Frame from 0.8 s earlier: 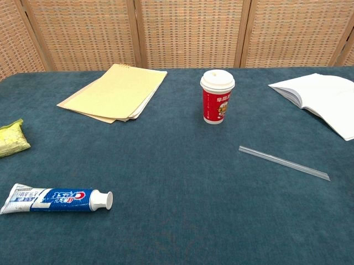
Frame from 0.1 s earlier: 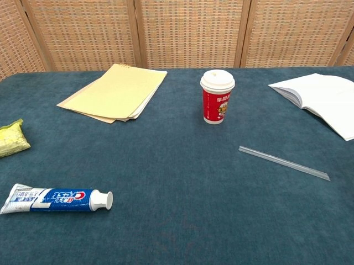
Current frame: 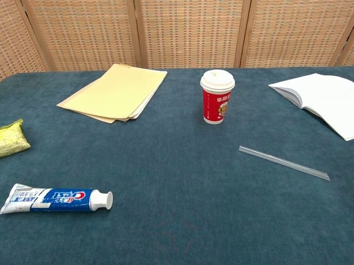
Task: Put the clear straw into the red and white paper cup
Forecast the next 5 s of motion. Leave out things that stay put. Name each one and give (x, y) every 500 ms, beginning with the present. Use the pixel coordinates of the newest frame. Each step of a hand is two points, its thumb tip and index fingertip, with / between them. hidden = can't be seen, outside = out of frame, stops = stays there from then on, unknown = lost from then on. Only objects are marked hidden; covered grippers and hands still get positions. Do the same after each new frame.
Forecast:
clear plastic straw: (284, 163) (284, 163) (284, 163) (284, 163) (284, 163) (284, 163) (284, 163) (284, 163) (284, 163) (285, 162) (279, 152)
five-fingered robot hand: outside (340, 145)/(322, 101) (268, 147)/(263, 118) (241, 147)/(242, 128) (243, 151)/(245, 135) (247, 157)/(246, 142) (251, 154)/(251, 142) (255, 153)/(255, 143) (257, 157)/(257, 149) (258, 157)/(261, 151) (257, 147)/(260, 141)

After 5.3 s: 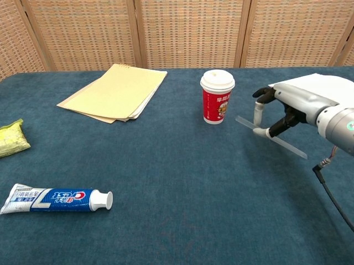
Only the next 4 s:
clear plastic straw: (271, 137) (257, 69) (258, 26) (234, 23) (222, 25) (217, 31) (218, 36) (217, 55) (213, 79)
five-fingered robot hand: (254, 130)/(257, 124) (257, 54)/(262, 49) (261, 0)/(266, 0) (236, 0)/(241, 0) (223, 0)/(228, 0) (218, 3)/(223, 0) (219, 9)/(225, 3) (219, 17)/(225, 8) (218, 24)/(223, 9)

